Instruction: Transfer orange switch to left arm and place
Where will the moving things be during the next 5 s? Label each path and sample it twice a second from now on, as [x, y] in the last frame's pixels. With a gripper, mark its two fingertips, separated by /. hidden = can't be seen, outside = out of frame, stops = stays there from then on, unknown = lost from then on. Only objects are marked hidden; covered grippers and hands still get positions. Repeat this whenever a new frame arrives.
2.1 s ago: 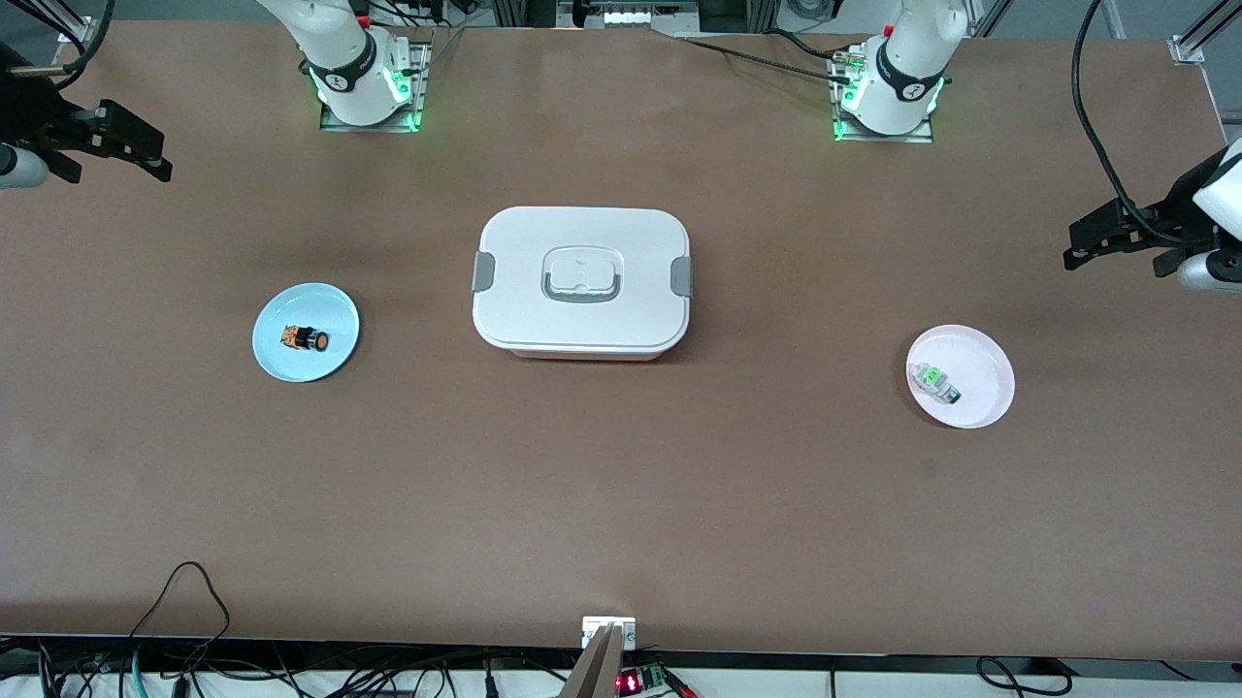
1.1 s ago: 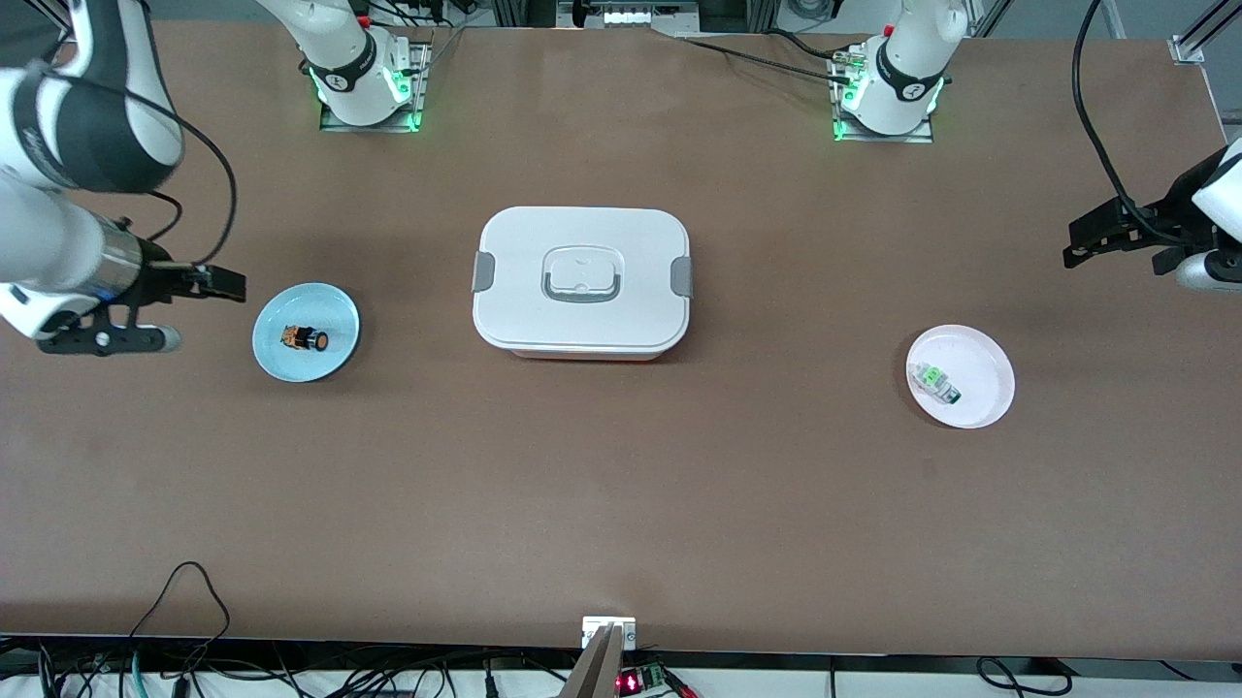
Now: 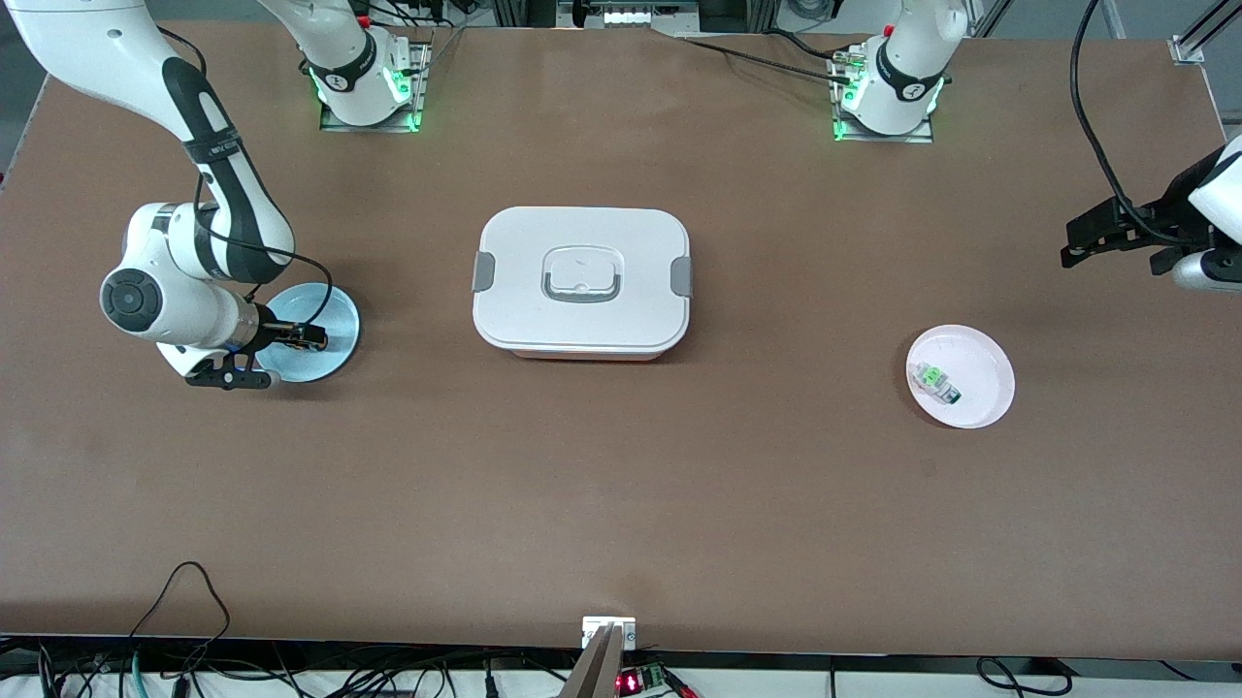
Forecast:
orange and black switch: [305, 337] [305, 337] [305, 336] [307, 330] [321, 309] [365, 294] [440, 274] [541, 240] [633, 218] [710, 200] [740, 194]
robot's left gripper: [1066, 260]/[1147, 267] [1066, 260]/[1147, 267] [1066, 260]/[1147, 267] [1067, 260]/[1148, 267] [1062, 259]/[1143, 267] [1017, 259]/[1086, 273] [997, 260]/[1052, 272] [956, 233]/[999, 251] [898, 215]/[915, 239] [876, 217]/[871, 233] [864, 220]/[850, 231]
robot's right gripper: [267, 336]/[316, 339] [274, 337]/[322, 339] [283, 337]/[319, 339] [276, 335]/[314, 332] [298, 319]/[337, 312] [348, 310]/[385, 298] [425, 296]/[461, 266] [538, 263]/[572, 221] [629, 246]/[660, 199] [716, 225]/[748, 176] [732, 227]/[764, 177]

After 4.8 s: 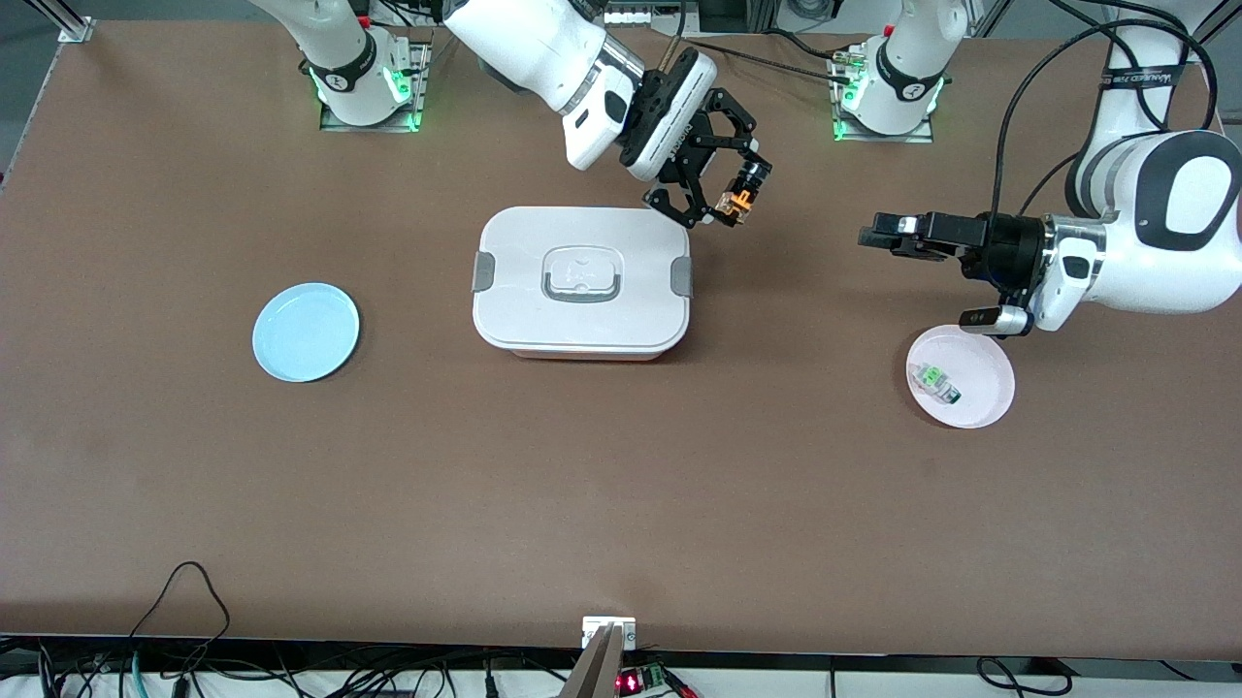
orange and black switch: [741, 192] [746, 187] [761, 171] [767, 165] [767, 165] [767, 165] [767, 165] [770, 167] [783, 179] [838, 212] [904, 257]
robot's left gripper: [874, 223]/[860, 236] [838, 218]/[825, 229] [796, 222]/[786, 229] [775, 200]/[770, 202] [772, 186]/[769, 186] [767, 178]/[765, 179] [755, 171]/[754, 172] [756, 170]/[755, 171] [763, 172]/[762, 173] [832, 216]/[831, 215] [893, 255]/[902, 255]
robot's right gripper: [733, 223]/[765, 174] [735, 224]/[767, 174] [755, 202]/[786, 150] [757, 199]/[788, 147] [756, 201]/[787, 149] [756, 201]/[787, 150] [756, 201]/[787, 150] [756, 201]/[788, 149] [749, 204]/[791, 135] [730, 223]/[773, 157] [618, 292]/[666, 239]

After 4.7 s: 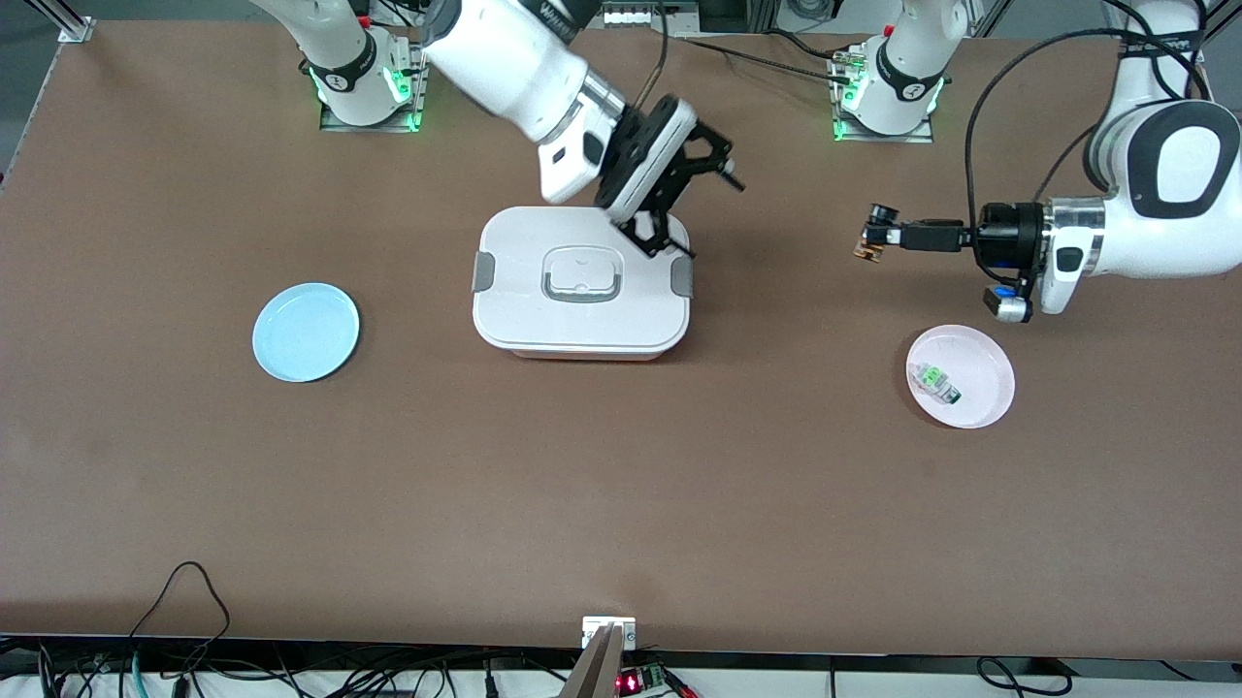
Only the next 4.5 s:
orange and black switch: [875, 233] [925, 278] [973, 330] [997, 368] [984, 376] stops
robot's left gripper: [866, 235]/[867, 233] [916, 280]/[930, 284] [975, 326]/[997, 332] [979, 374]/[1003, 380] [974, 383]/[997, 389] [972, 381]/[997, 387] [973, 379]/[1024, 391] [1027, 359]/[1087, 371] [1099, 293]/[1175, 314] [1090, 250]/[1180, 277]
robot's right gripper: [693, 254]/[738, 192] [552, 315]/[601, 267] [395, 353]/[446, 310] [277, 323]/[338, 292] [163, 260]/[233, 244] [138, 213]/[215, 210] [92, 212]/[172, 216] [86, 216]/[167, 220] [89, 216]/[170, 219] [100, 216]/[179, 218]

